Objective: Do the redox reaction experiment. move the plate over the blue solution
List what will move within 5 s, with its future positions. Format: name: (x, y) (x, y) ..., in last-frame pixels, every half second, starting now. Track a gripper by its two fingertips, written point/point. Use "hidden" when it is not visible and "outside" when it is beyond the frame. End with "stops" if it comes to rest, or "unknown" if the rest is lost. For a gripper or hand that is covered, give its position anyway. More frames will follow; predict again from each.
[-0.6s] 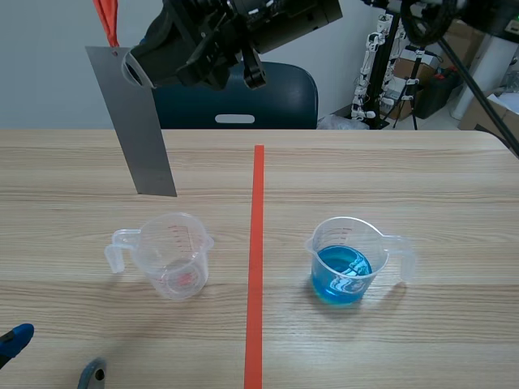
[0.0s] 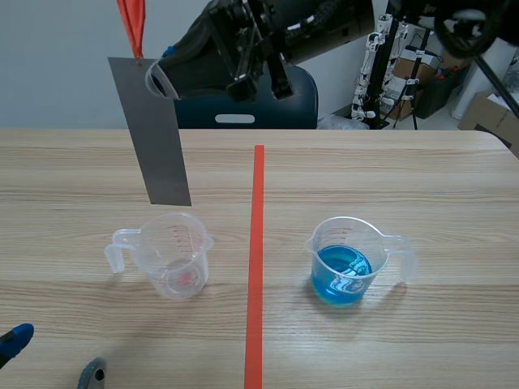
metal plate with red ribbon: (153, 130) (270, 115) (387, 100) (419, 109) (387, 152) (385, 166) (384, 169) (389, 165) (395, 161) (398, 158) (398, 158)
robot's left gripper: (33, 336)/(92, 365) (31, 337)/(90, 367) outside outside (100, 189)/(100, 189) (214, 208)/(214, 208) (254, 214)/(254, 214) (280, 224)/(280, 224) (283, 223)/(283, 223) (288, 222)/(288, 222) (288, 222)/(288, 222)
robot's right gripper: (158, 74)/(158, 74) (283, 42)/(283, 42) (419, 42)/(419, 42) (461, 58)/(461, 57) (426, 104)/(426, 103) (421, 120)/(421, 119) (421, 120)/(421, 119) (432, 105)/(432, 105) (439, 108)/(439, 107) stops

